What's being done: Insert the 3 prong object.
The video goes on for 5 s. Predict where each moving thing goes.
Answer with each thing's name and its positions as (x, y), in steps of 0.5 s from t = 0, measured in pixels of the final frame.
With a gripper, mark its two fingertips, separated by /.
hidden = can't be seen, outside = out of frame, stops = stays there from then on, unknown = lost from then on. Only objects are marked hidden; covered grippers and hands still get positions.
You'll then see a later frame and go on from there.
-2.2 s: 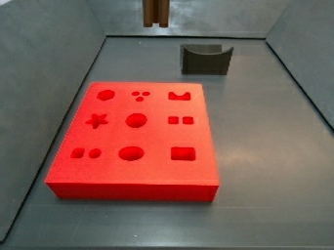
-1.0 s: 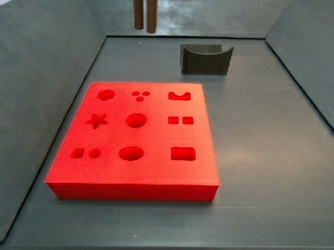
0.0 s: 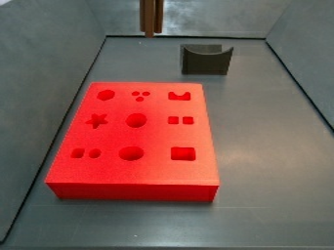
brown three-prong peg: (151, 7) (150, 21) (144, 35) (150, 46) (150, 53) (144, 56) (138, 59) (135, 66) (137, 67) (135, 67) (138, 66)
gripper: outside (148, 15)/(142, 7) (136, 24)/(133, 18) (152, 44)/(147, 34) (147, 61)/(143, 51) (140, 59)/(136, 50) (140, 56)/(132, 48) (137, 66)/(127, 58) (142, 66)/(131, 58) (137, 67)/(127, 58) (143, 67)/(133, 58)

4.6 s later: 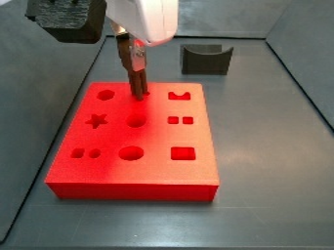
brown three-prong peg: (134, 67) (139, 66) (140, 60) (144, 55) (145, 53) (147, 57) (141, 64) (138, 66) (138, 66) (137, 66) (136, 69)
gripper: (137, 67)/(127, 58) (143, 67)/(133, 58) (143, 65)/(133, 56) (147, 52)/(138, 43) (147, 54)/(139, 45) (149, 57)/(140, 48) (144, 62)/(135, 53) (142, 67)/(132, 58) stops

